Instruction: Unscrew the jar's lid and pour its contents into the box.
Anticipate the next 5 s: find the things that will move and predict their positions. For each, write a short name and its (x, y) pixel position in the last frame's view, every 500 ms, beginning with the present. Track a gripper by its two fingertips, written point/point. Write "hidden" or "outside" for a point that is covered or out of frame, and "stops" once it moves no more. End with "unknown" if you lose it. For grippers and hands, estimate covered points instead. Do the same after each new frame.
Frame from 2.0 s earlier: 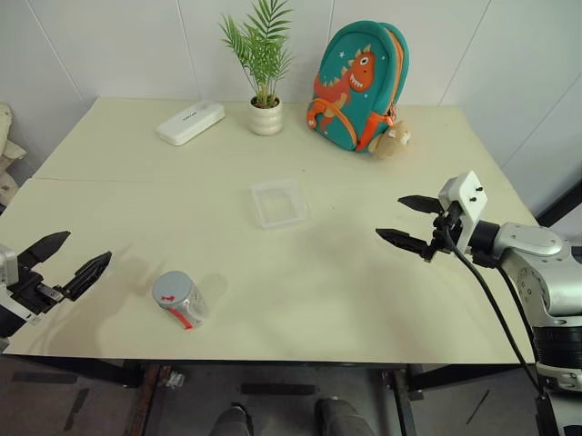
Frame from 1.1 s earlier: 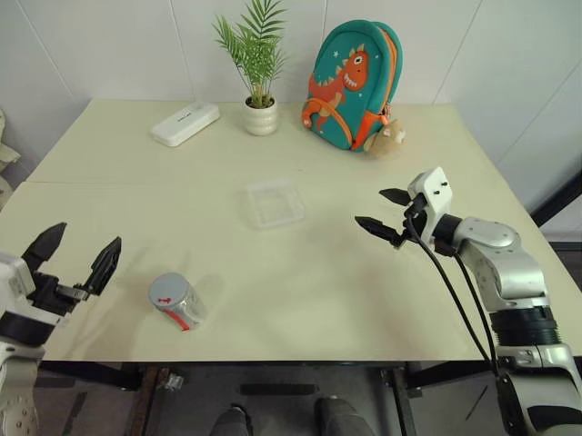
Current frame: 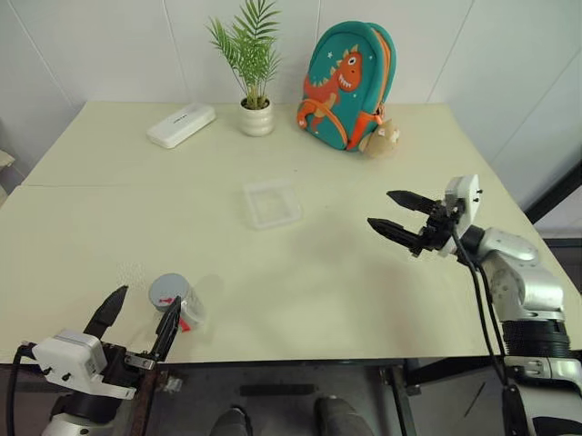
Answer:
silver jar with red stripe: (180, 305) (180, 305) (182, 303) (182, 303) (179, 293) (169, 250) (209, 240) (248, 236) (269, 232) stops
gray lid with red mark: (169, 292) (171, 290) (172, 288) (172, 288) (171, 277) (157, 231) (201, 218) (245, 211) (267, 206) stops
left gripper: (127, 285)/(179, 296) (142, 293)/(191, 301) (155, 295)/(204, 299) (157, 289)/(205, 291) (162, 279)/(197, 277) (153, 234)/(189, 239) (199, 223)/(226, 235) (247, 218)/(262, 235) (271, 212)/(281, 233) stops
right gripper: (387, 193)/(367, 219) (379, 215)/(371, 248) (375, 229)/(372, 266) (375, 229)/(370, 265) (365, 226)/(359, 261) (330, 201)/(316, 234) (310, 190)/(287, 222) (290, 181)/(259, 211) (276, 185)/(242, 214) (278, 186)/(245, 213) (273, 188)/(249, 212)

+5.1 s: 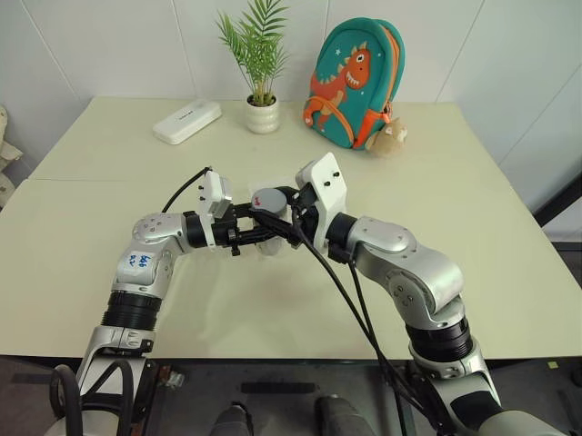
silver jar with red stripe: (269, 228) (269, 229) (274, 235) (274, 235) (277, 237) (277, 239) (275, 239) (274, 239) (272, 239) (266, 238) (266, 238)
gray lid with red mark: (268, 203) (268, 204) (273, 209) (274, 209) (277, 213) (277, 215) (275, 215) (274, 215) (271, 215) (265, 213) (265, 213)
left gripper: (271, 209)/(282, 231) (272, 210)/(283, 233) (277, 213)/(288, 240) (278, 213)/(289, 240) (281, 215)/(292, 242) (282, 217)/(292, 244) (280, 217)/(291, 245) (280, 218)/(290, 246) (277, 217)/(288, 246) (272, 216)/(282, 243) (271, 216)/(281, 243)
right gripper: (271, 189)/(249, 212) (267, 189)/(249, 216) (268, 193)/(256, 224) (269, 193)/(256, 223) (252, 193)/(241, 238) (243, 193)/(233, 242) (239, 190)/(229, 240) (239, 186)/(230, 234) (250, 185)/(242, 231) (266, 183)/(257, 229) (260, 181)/(249, 227)

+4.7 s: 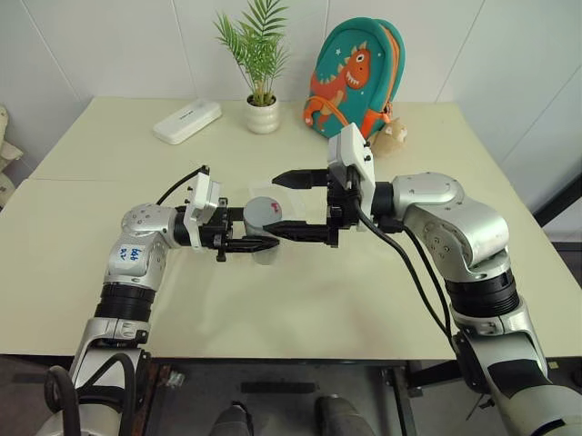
right gripper: (272, 181)/(263, 227) (252, 181)/(239, 226) (245, 183)/(234, 227) (251, 185)/(239, 228) (267, 186)/(255, 229) (266, 173)/(251, 217) (248, 167)/(230, 214) (258, 175)/(241, 219) (268, 183)/(251, 224) (282, 185)/(266, 226) (298, 189)/(282, 230)

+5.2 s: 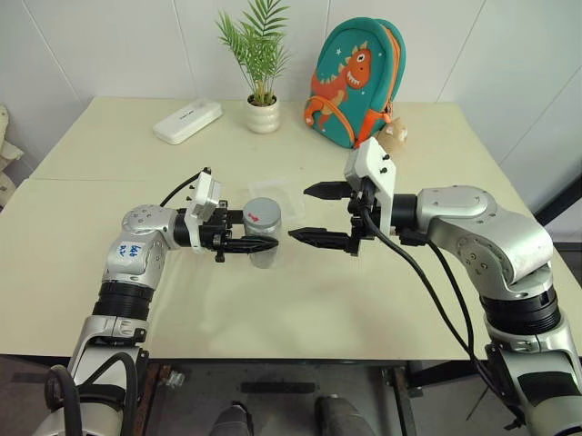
silver jar with red stripe: (263, 238) (265, 237) (266, 236) (266, 236) (266, 235) (266, 234) (266, 233) (268, 232) (268, 238) (263, 252) (232, 197)
gray lid with red mark: (262, 213) (264, 211) (266, 211) (266, 210) (266, 208) (266, 206) (266, 204) (266, 203) (274, 187) (308, 135) (354, 183)
left gripper: (269, 217)/(278, 243) (271, 216)/(280, 241) (272, 215)/(281, 241) (272, 215)/(282, 240) (272, 214)/(282, 239) (272, 212)/(282, 237) (273, 210)/(283, 235) (274, 210)/(284, 235) (275, 217)/(284, 242) (268, 235)/(278, 259) (231, 181)/(249, 202)
right gripper: (303, 192)/(288, 233) (281, 169)/(265, 211) (263, 184)/(246, 222) (259, 190)/(246, 222) (257, 192)/(246, 221) (256, 191)/(246, 219) (255, 188)/(246, 217) (255, 187)/(247, 216) (262, 170)/(254, 201) (297, 114)/(285, 150) (352, 169)/(335, 190)

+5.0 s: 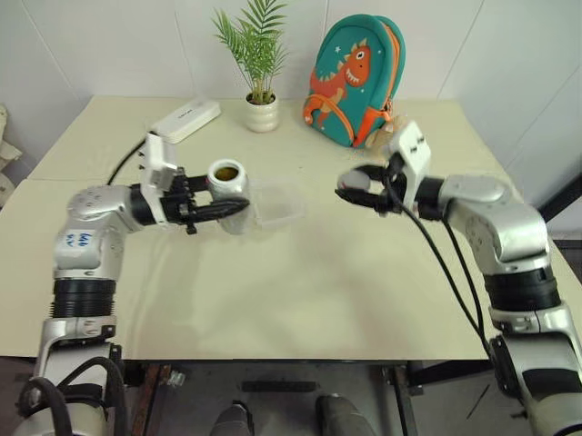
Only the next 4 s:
silver jar with red stripe: (232, 197) (189, 158) (210, 149) (252, 152) (248, 140) (244, 127) (211, 159) (198, 187) (196, 191)
gray lid with red mark: (354, 183) (369, 244) (372, 259) stops
left gripper: (231, 181)/(249, 202) (188, 142)/(208, 162) (209, 134)/(220, 153) (252, 137)/(246, 158) (254, 127)/(244, 148) (256, 117)/(242, 138) (197, 143)/(219, 163) (181, 177)/(214, 178) (173, 179)/(221, 183)
right gripper: (352, 169)/(335, 190) (368, 233)/(350, 247) (375, 232)/(355, 254) (382, 208)/(364, 239) (386, 205)/(367, 236) (391, 203)/(370, 234) (385, 195)/(367, 227) (370, 193)/(358, 227) (370, 193)/(358, 228)

